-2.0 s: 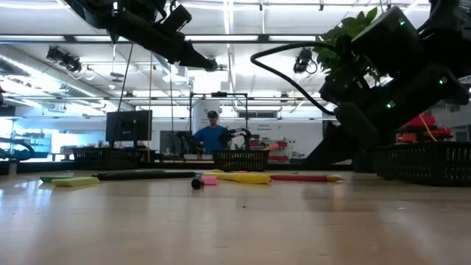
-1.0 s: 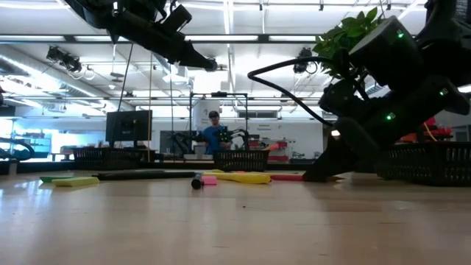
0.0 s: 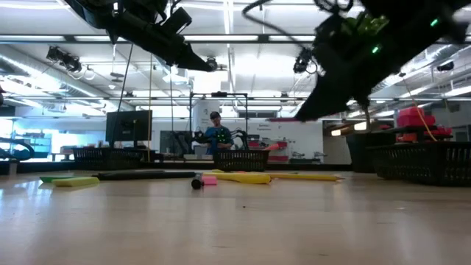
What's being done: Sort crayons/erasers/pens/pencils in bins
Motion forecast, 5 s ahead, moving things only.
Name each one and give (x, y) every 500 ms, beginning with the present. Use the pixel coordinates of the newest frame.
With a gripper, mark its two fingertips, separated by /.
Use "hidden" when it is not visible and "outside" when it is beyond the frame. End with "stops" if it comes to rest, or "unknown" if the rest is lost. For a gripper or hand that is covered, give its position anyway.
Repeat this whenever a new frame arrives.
red pencil: (302, 119) (375, 114) hidden hidden hidden hidden hidden hidden hidden hidden hidden
yellow pen: (238, 177) (238, 177) (238, 177) (238, 177) (238, 177) (238, 177) (239, 176) (239, 175) (241, 174) (246, 167) (252, 140)
robot's left gripper: (211, 70)/(211, 70) (210, 72)/(210, 72) (210, 72)/(210, 72) (210, 72)/(210, 72) (210, 72)/(210, 72) (209, 74)/(209, 74) (208, 77)/(208, 77) stops
robot's right gripper: (300, 119)/(301, 120) (394, 111)/(395, 112) (433, 118)/(435, 119) (405, 101)/(410, 105) (325, 100)/(329, 102) (241, 150)/(247, 149) (233, 175)/(241, 172) (250, 187)/(259, 184) (258, 186)/(261, 184) (260, 173)/(263, 171) (268, 142)/(271, 141)

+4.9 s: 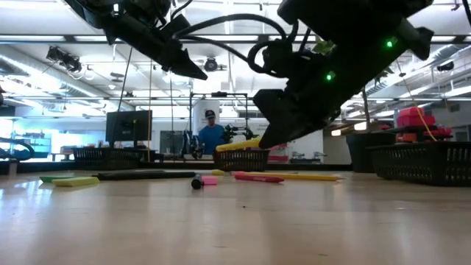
yellow pen: (247, 144) (269, 121) (291, 99) (301, 88) (266, 116) (242, 108) (229, 99) (228, 91) (227, 86) stops
robot's left gripper: (206, 79)/(207, 79) (206, 79)/(206, 79) (204, 82)/(204, 82) (193, 77)/(192, 77) (190, 86)/(189, 86) (210, 71)/(208, 71) (215, 70)/(212, 76) (214, 90)/(211, 97) (220, 86)/(218, 92) (218, 90)/(217, 92) (216, 92)/(216, 93)
robot's right gripper: (264, 147)/(267, 145) (297, 128)/(300, 127) (341, 72)/(344, 74) (314, 87)/(317, 87) (281, 120)/(283, 120) (251, 103)/(253, 103) (238, 97)/(239, 97) (231, 84)/(232, 85) (234, 91)/(235, 91) stops

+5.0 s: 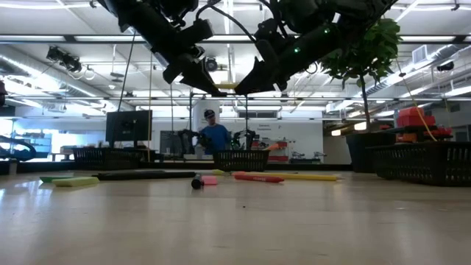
yellow pen: (227, 86) (194, 109) (135, 110) hidden hidden hidden hidden hidden hidden hidden hidden
robot's left gripper: (216, 92)/(216, 93) (176, 114)/(177, 115) (116, 108)/(117, 109) (100, 117)/(101, 119) (98, 133)/(100, 135) (100, 132)/(104, 138) (151, 124)/(154, 129) (156, 152)/(159, 157) (142, 153)/(146, 158) (158, 140)/(161, 145) (168, 137)/(172, 140)
robot's right gripper: (236, 93)/(237, 94) (243, 106)/(247, 108) (252, 121)/(257, 121) (242, 104)/(245, 108) (242, 102)/(244, 107) (243, 103)/(244, 108) (242, 101)/(243, 106) (242, 100)/(242, 106) (245, 106)/(245, 112) (250, 116)/(251, 120) (256, 119)/(258, 121)

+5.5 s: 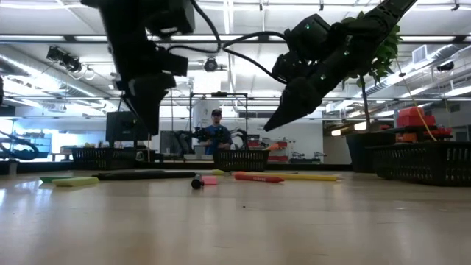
robot's left gripper: (150, 130)/(155, 133) (175, 115)/(182, 113) (204, 119)/(203, 118) (169, 127)/(169, 124) (171, 140)/(172, 137) (178, 170)/(180, 171) (181, 174)/(182, 176) (180, 165)/(181, 166) (171, 173)/(172, 175) (161, 171)/(162, 174) (160, 179)/(162, 181)
robot's right gripper: (265, 129)/(265, 129) (266, 130)/(266, 132) (257, 121)/(262, 123) (262, 125)/(268, 125) (263, 122)/(268, 123) stops

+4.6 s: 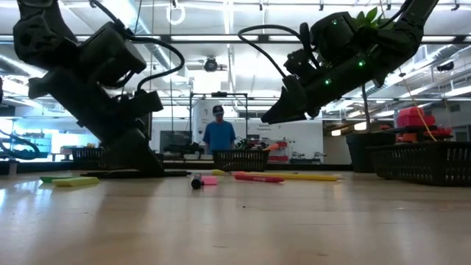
black pen: (144, 174) (146, 174) (152, 156) (137, 129) hidden hidden hidden hidden hidden hidden hidden
robot's left gripper: (161, 173)/(162, 176) (160, 181)/(161, 182) (167, 166)/(168, 166) (148, 122)/(149, 123) (125, 117)/(127, 117) (101, 128)/(103, 128) (95, 136)/(103, 138) (117, 139)/(127, 141) (140, 137)/(143, 136) (131, 153)/(134, 150) (126, 161)/(128, 161)

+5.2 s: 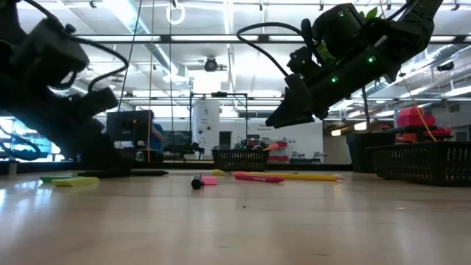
black pen: (122, 174) (124, 174) (133, 164) (135, 127) (114, 124) (110, 135) hidden hidden hidden hidden hidden
robot's left gripper: (127, 170)/(130, 173) (127, 182)/(129, 183) (144, 167)/(145, 168) (144, 126)/(145, 127) (115, 123)/(117, 124) (105, 142)/(108, 143) (106, 141)/(112, 144) (136, 137)/(142, 141) (176, 142)/(173, 145) (194, 130)/(192, 133) (199, 124)/(199, 125)
robot's right gripper: (267, 125)/(273, 126) (268, 128)/(275, 129) (269, 130)/(275, 130) (270, 130)/(276, 130) (274, 134)/(279, 134) (273, 134)/(277, 134) (273, 134)/(277, 135) (273, 134)/(277, 135) (271, 131)/(277, 135) (276, 135)/(283, 140) (264, 169)/(274, 165)

